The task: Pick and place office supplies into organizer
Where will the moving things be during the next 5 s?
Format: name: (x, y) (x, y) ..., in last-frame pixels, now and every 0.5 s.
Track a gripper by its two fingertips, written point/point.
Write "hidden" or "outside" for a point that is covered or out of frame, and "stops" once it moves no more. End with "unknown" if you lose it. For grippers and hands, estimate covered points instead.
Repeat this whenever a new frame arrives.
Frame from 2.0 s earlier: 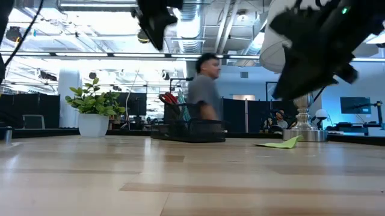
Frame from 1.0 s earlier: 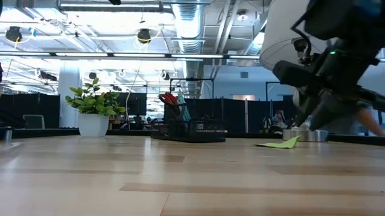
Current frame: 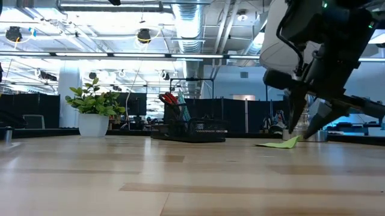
green sticky note: (281, 143) (279, 143) (276, 143) (265, 138) (247, 130) (227, 112) (207, 101) (192, 110) (197, 111) (202, 116) (206, 134)
robot's left gripper: (116, 6)/(118, 6) (116, 6)/(118, 6) (116, 6)/(118, 6) (116, 6)/(118, 6) (116, 6)/(118, 6) (116, 6)/(118, 6) (116, 6)/(118, 6) (116, 6)/(118, 6) (114, 14)/(116, 15) stops
robot's right gripper: (289, 132)/(302, 137) (288, 139)/(301, 143) (283, 141)/(296, 145) (279, 145)/(281, 146) (257, 130)/(257, 130) (239, 106)/(239, 106) (221, 94)/(221, 94) (199, 99)/(199, 99) (204, 99)/(204, 99) (207, 106)/(208, 106) (200, 101)/(206, 103)

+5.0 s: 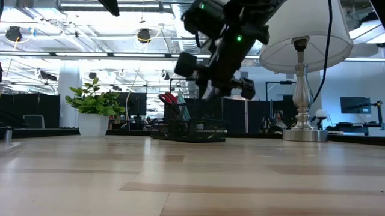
robot's left gripper: (115, 16)/(117, 17) outside (72, 31)/(72, 27) (77, 18)/(75, 13) (74, 16)/(72, 10) (73, 20)/(72, 15) (80, 10)/(78, 3) outside (86, 8)/outside (86, 28)/(78, 20) (86, 36)/(79, 28)
robot's right gripper: (200, 101)/(206, 103) (222, 14)/(226, 16) outside (262, 4)/(260, 10) (292, 27)/(289, 32) (295, 31)/(292, 36) (301, 37)/(299, 41) stops

